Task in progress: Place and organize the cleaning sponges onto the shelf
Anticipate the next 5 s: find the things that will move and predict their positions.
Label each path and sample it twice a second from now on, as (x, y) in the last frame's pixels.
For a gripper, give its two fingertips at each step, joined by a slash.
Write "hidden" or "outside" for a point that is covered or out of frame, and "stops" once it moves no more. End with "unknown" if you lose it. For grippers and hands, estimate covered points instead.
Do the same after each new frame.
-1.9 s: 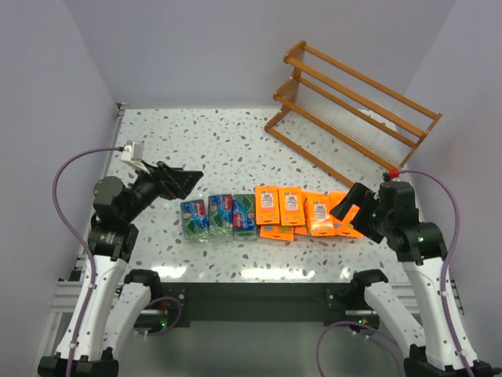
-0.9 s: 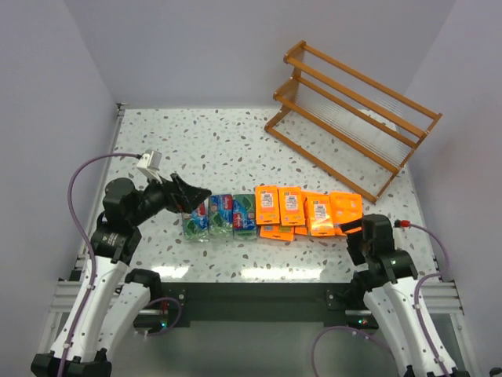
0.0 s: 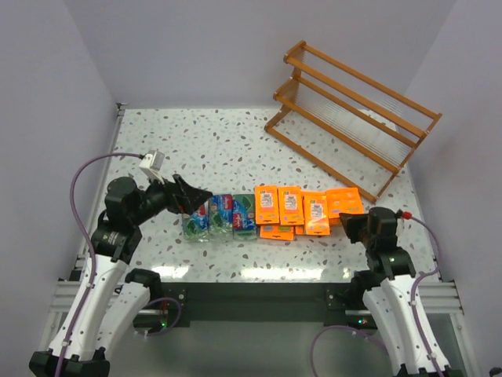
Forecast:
wide orange sponge pack: (344, 205) (348, 185) (354, 179) (359, 175) (363, 172) (369, 172) stops
orange sponge box with white label: (317, 214) (317, 214) (317, 214) (317, 214) (317, 214) (317, 214) (317, 214) (317, 214) (317, 213) (318, 209) (319, 200)
robot's left gripper: (192, 187)/(211, 192) (190, 184)/(210, 188) (192, 183)/(212, 187) (192, 183)/(211, 187) (192, 183)/(211, 187) (194, 181)/(213, 184) (190, 178)/(211, 181) (184, 176)/(206, 177) (185, 180)/(206, 181) stops
robot's right gripper: (341, 215)/(341, 215) (341, 195)/(341, 195) (355, 175)/(355, 175) (353, 180)/(353, 180) (354, 182)/(354, 182) (362, 182)/(362, 182) (363, 162)/(355, 182) (342, 190)/(352, 212) (318, 230)/(329, 246) (320, 221)/(323, 230) (324, 215)/(324, 215)

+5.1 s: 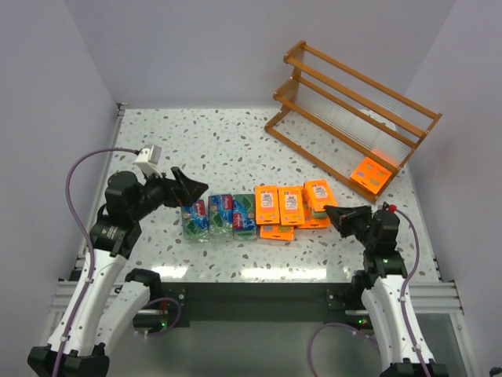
orange sponge box with white label: (320, 198) (327, 158) (358, 138) (384, 138) stops
orange sponge box with white label: (291, 206) (291, 206) (291, 206) (291, 206) (291, 206) (291, 206) (291, 206) (291, 205) (292, 198) (303, 169) (325, 131)
robot's right gripper: (325, 207)/(325, 207) (332, 171)/(332, 171) (360, 146)/(360, 146) (383, 148)/(383, 148) (381, 146)/(381, 146) (380, 133)/(375, 154) (314, 212)/(321, 229) (300, 219)/(308, 233) (296, 213)/(296, 213) (308, 178)/(308, 178) (326, 139)/(326, 140)

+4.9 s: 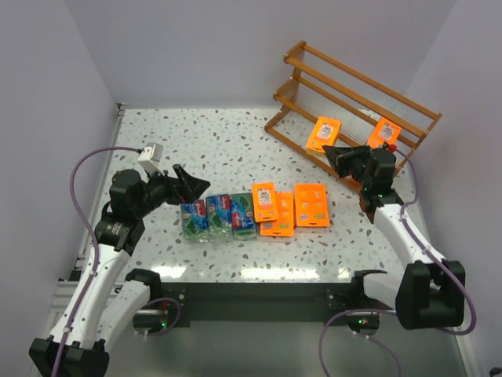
orange sponge box with white label: (323, 135) (330, 120) (337, 108) (341, 109) (343, 112) stops
orange sponge box with white label: (264, 202) (264, 202) (264, 202) (264, 202) (264, 202) (264, 202) (264, 202) (264, 202) (264, 195) (280, 152) (286, 113)
robot's right gripper: (324, 148)/(324, 148) (331, 121)/(331, 121) (334, 118)/(334, 118) (338, 117)/(338, 117) (342, 114)/(340, 127) (342, 116)/(341, 130) (296, 176)/(303, 187) (271, 220)/(281, 230) (272, 206)/(273, 207) (281, 169)/(281, 169) (285, 121)/(285, 121)

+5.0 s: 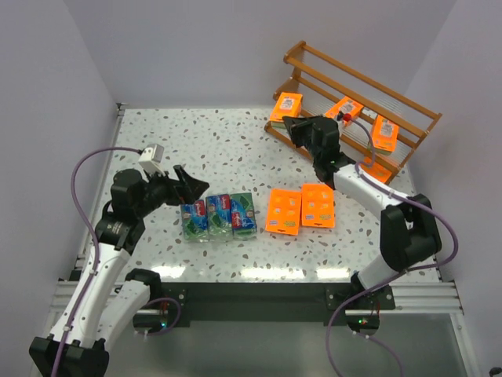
orange sponge box with white label: (286, 110) (295, 98) (299, 92) stops
wide orange sponge pack: (318, 206) (318, 206) (318, 206) (318, 206) (318, 206) (318, 206) (318, 206) (318, 202) (314, 195) (314, 184) (325, 159)
robot's right gripper: (285, 119)/(285, 119) (293, 102)/(293, 102) (293, 97)/(293, 97) (296, 93)/(297, 96) (295, 94)/(299, 106) (309, 152)/(317, 166) (317, 217)/(326, 232) (323, 219)/(327, 230) (322, 209)/(322, 209) (323, 189)/(323, 189) (332, 167)/(332, 167)

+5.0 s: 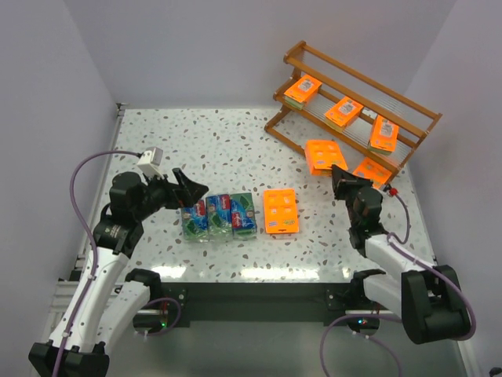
wide orange sponge pack: (325, 157) (329, 152) stops
wide orange sponge pack: (281, 210) (281, 210) (281, 210) (281, 210) (281, 210) (281, 210) (281, 210) (281, 210) (281, 210) (278, 202) (277, 172)
robot's left gripper: (185, 187)/(207, 187) (185, 187)/(207, 188) (186, 188)/(208, 188) (187, 183)/(209, 183) (187, 177)/(210, 176) (188, 176)/(210, 175) (185, 180)/(207, 180) (185, 186)/(207, 185) stops
robot's right gripper: (333, 166)/(333, 166) (335, 155)/(335, 155) (335, 159)/(335, 159) (330, 158)/(330, 158) (332, 161)/(332, 161) (326, 150)/(323, 161) (320, 151)/(318, 168) (298, 203)/(307, 214) (289, 225)/(298, 235) (291, 218)/(292, 219) (289, 191)/(289, 191)

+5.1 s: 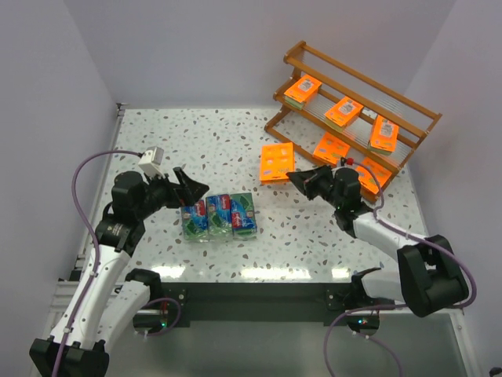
wide orange sponge pack: (277, 163) (275, 152) (282, 138) (292, 129) stops
robot's left gripper: (186, 186)/(207, 186) (185, 186)/(207, 185) (184, 186)/(206, 185) (185, 187)/(207, 186) (187, 187)/(209, 185) (187, 186)/(209, 184) (186, 185)/(208, 183) (182, 183)/(205, 183) (178, 190)/(200, 191) (176, 196)/(199, 196) (176, 195)/(199, 195)
robot's right gripper: (288, 174)/(288, 174) (284, 159)/(284, 159) (288, 145)/(288, 145) (294, 135)/(294, 135) (292, 133)/(292, 133) (289, 134)/(291, 142) (285, 142)/(291, 156) (258, 197)/(270, 204) (248, 225)/(259, 235) (247, 219)/(251, 224) (257, 214)/(257, 214)

